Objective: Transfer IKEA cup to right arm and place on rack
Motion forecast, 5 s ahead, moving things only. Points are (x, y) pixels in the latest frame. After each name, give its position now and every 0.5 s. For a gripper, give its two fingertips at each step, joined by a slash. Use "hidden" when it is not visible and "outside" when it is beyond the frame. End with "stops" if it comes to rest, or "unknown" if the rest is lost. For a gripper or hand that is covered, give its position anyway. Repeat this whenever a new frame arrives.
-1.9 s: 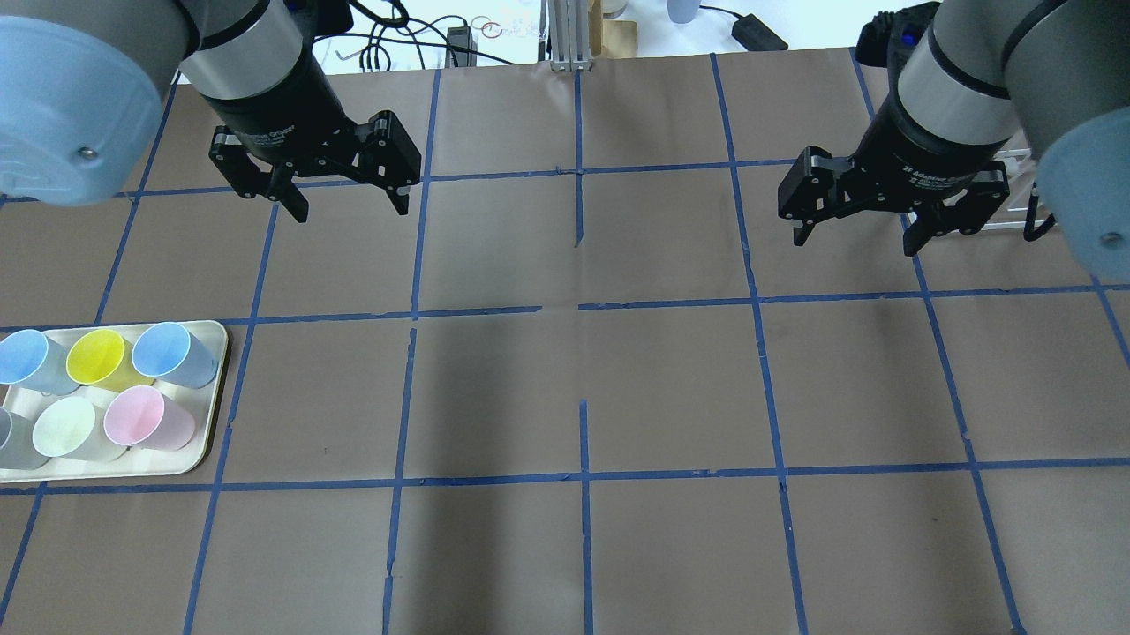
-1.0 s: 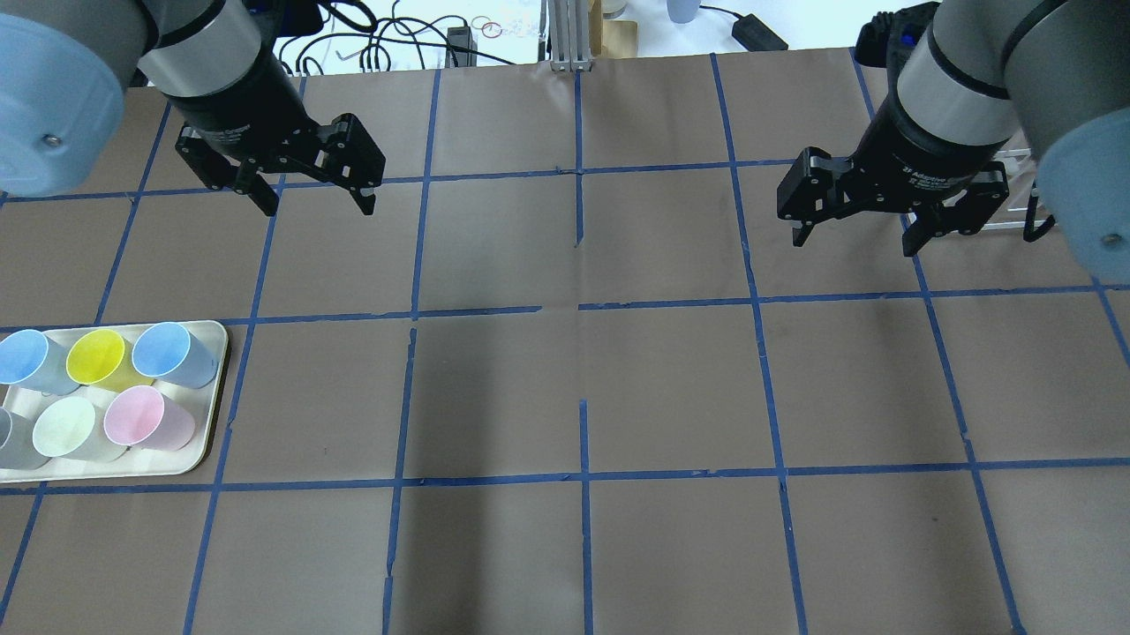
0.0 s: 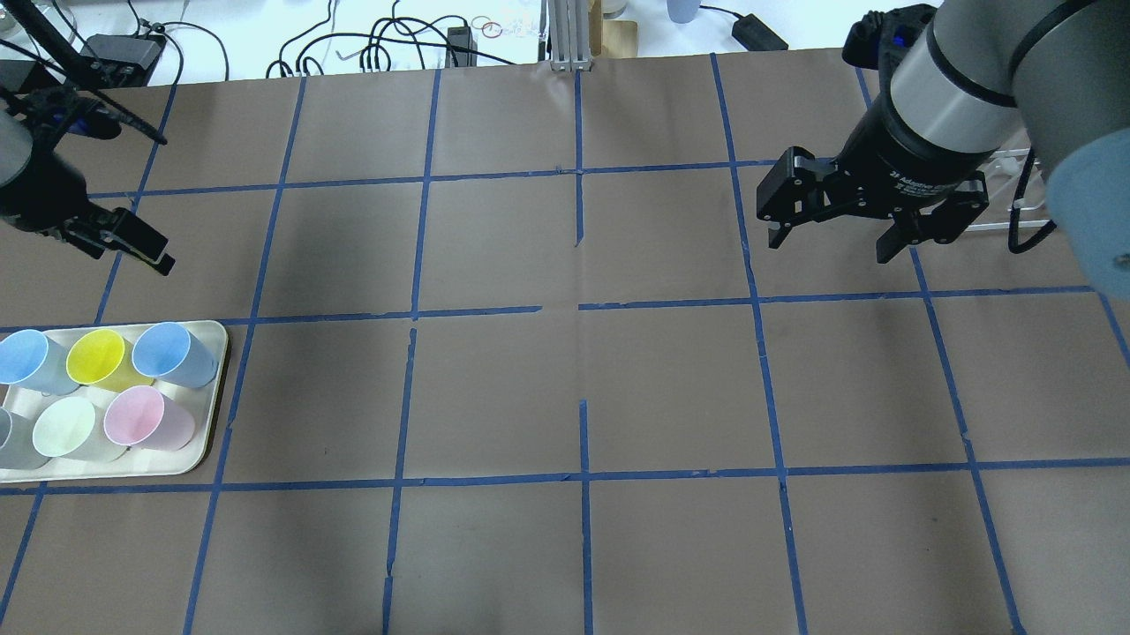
yellow plastic cup: (109, 360) (109, 360) (109, 360) (109, 360) (109, 360) (95, 356) (53, 310) (147, 269) (269, 205) (409, 144) (486, 115)
robot's left gripper: (104, 253)/(167, 267) (54, 297)/(104, 327) (55, 320)/(89, 360) (74, 328)/(103, 368) (94, 342)/(109, 363) (85, 344)/(86, 345) (38, 299)/(39, 300) (117, 273)/(118, 274) (267, 221)/(268, 219) (411, 171)/(411, 169) (506, 133)/(506, 130)
robot's right gripper: (775, 239)/(873, 254) (686, 216)/(769, 247) (658, 110)/(713, 182) (660, 29)/(683, 126) (661, 16)/(670, 110) (662, 28)/(658, 125) (657, 39)/(650, 141) (657, 31)/(649, 134) (661, 11)/(647, 116) (664, 14)/(650, 117) (667, 22)/(652, 126)

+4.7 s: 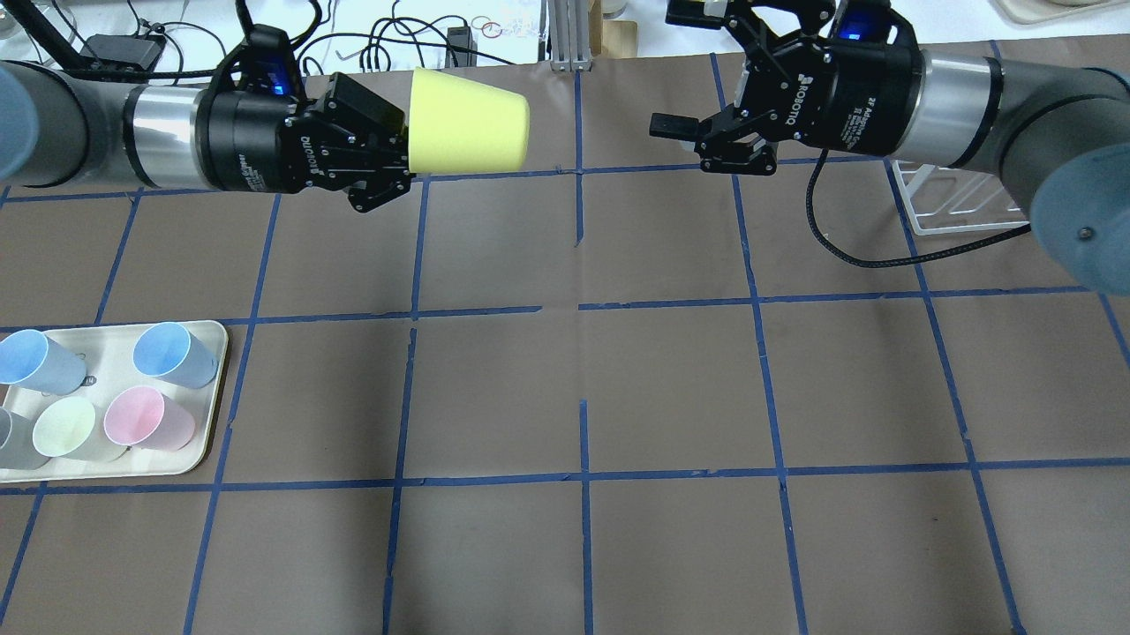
yellow plastic cup: (468, 123) (499, 108) (530, 93) (562, 78) (565, 78) (563, 78) (562, 79) (584, 59) (644, 30) (712, 67) (804, 150)
robot's left gripper: (465, 157)/(465, 154) (530, 127)/(530, 124) (552, 117)/(552, 114) (560, 116)/(560, 113) (560, 116)/(560, 113) (559, 115)/(559, 112) (559, 116)/(559, 113) (551, 140)/(549, 81) (524, 152)/(533, 61) (464, 188)/(507, 124) (369, 194)/(437, 159)
robot's right gripper: (666, 16)/(651, 119) (667, 27)/(651, 132) (661, 22)/(645, 131) (633, 23)/(619, 136) (608, 33)/(598, 147) (602, 33)/(593, 139) (591, 47)/(586, 126) (603, 28)/(596, 109) outside/(668, 68) (736, 28)/(735, 101) (813, 127)/(848, 167)

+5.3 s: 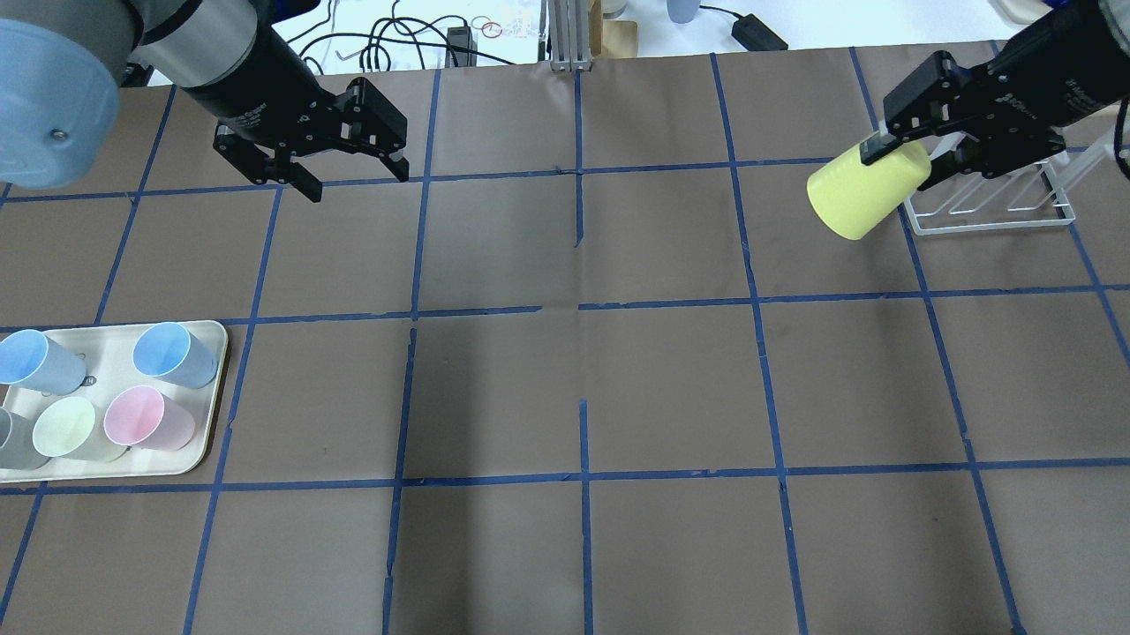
yellow plastic cup: (867, 187) (938, 161) (999, 146) (1025, 141) (1024, 148) (1017, 161) (1007, 171) (999, 180) (994, 188) stops
robot's left gripper: (324, 195)/(403, 176) (282, 203)/(371, 196) (269, 196)/(360, 190) stops
robot's right gripper: (868, 157)/(915, 180) (942, 143)/(999, 145) (1002, 126)/(1059, 124) (1021, 123)/(1076, 119) (1020, 132)/(1074, 127) (1014, 146)/(1066, 141) (1003, 154)/(1053, 150) (995, 162)/(1043, 158) (989, 165)/(1045, 160) (999, 161)/(1074, 155) (1005, 176)/(1093, 179)

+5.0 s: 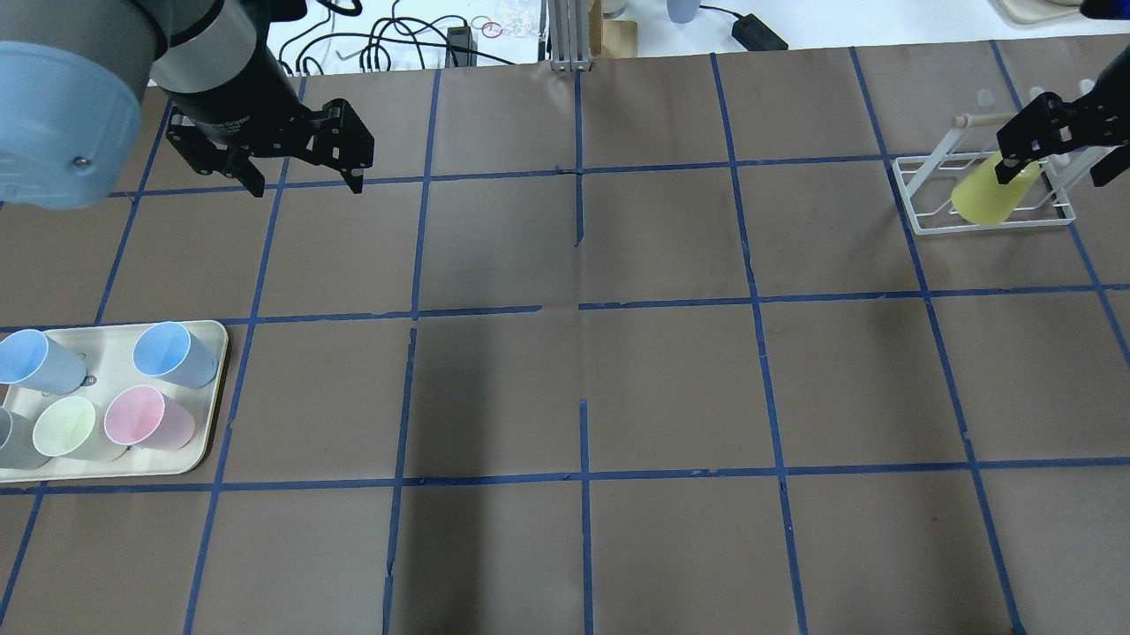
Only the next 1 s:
robot's right gripper: (1006, 175)/(1094, 178) (917, 193)/(1013, 200) (824, 213)/(921, 220)

